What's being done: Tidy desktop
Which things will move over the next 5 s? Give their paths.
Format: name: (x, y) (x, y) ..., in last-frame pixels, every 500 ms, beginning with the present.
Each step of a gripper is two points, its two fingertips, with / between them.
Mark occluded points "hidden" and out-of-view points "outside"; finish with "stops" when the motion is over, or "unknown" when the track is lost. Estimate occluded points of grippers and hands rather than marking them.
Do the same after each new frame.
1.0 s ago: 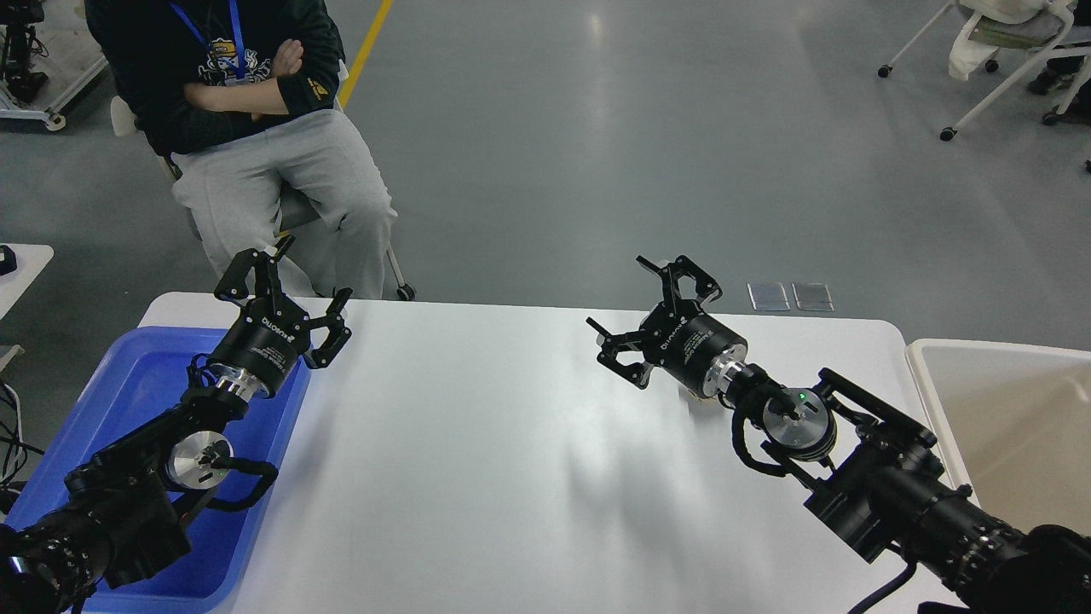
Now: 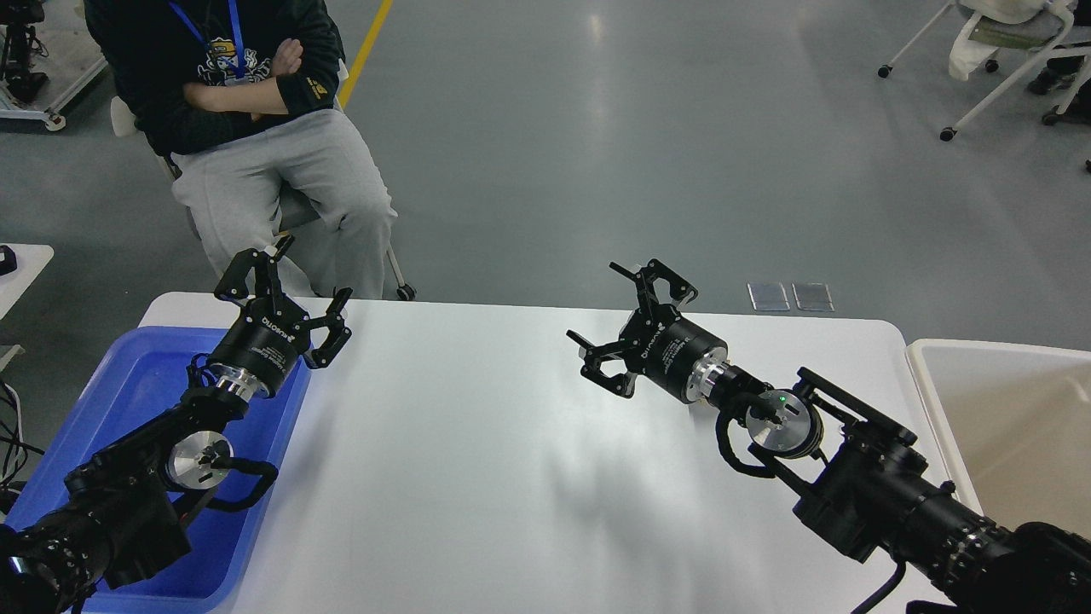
crumpled brown paper ball: (709, 379) (709, 379) (709, 379) (709, 379) (709, 379) (709, 378) (707, 375) (704, 375) (699, 374) (699, 373) (667, 372)
robot's right gripper: (613, 266)/(576, 326) (627, 245)/(624, 312) (688, 260)/(733, 296) (686, 298)/(744, 303) (685, 328)/(744, 324) (691, 337)/(750, 333) (675, 340)/(732, 340) (662, 356)/(715, 357) (673, 366)/(708, 367) (688, 369)/(694, 369) (650, 361)/(656, 363)

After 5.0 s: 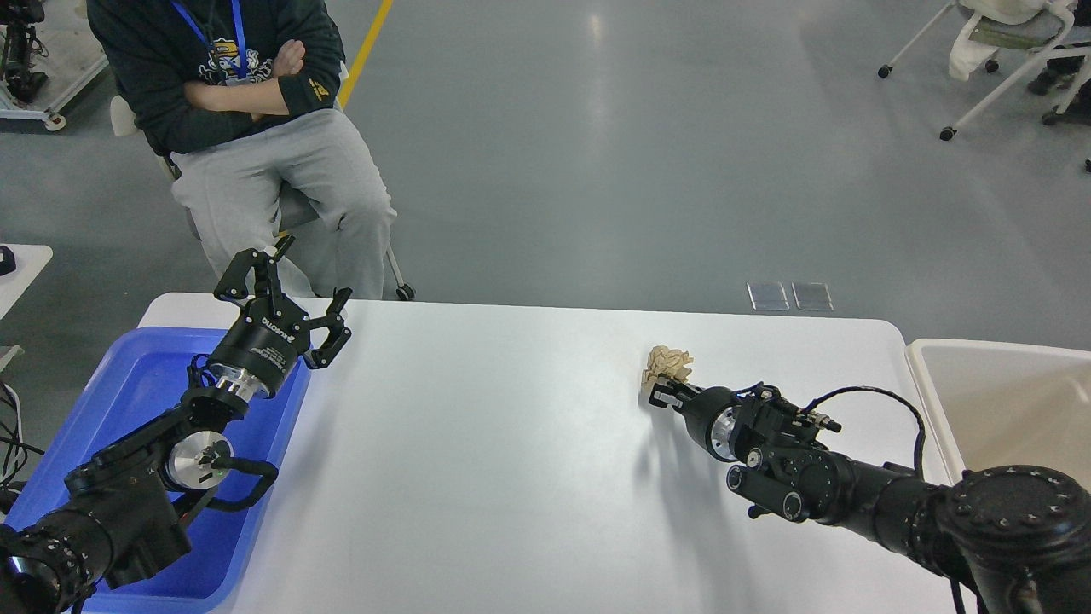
crumpled brown paper ball: (666, 372) (668, 338) (782, 257) (944, 223) (1050, 285) (1075, 400) (1058, 484) hidden hidden hidden hidden
robot's right gripper: (652, 361)/(658, 363) (681, 316)/(685, 321) (788, 237)/(792, 243) (938, 188)/(941, 194) outside outside outside outside outside (1021, 225)/(985, 288) (832, 99)/(784, 163)

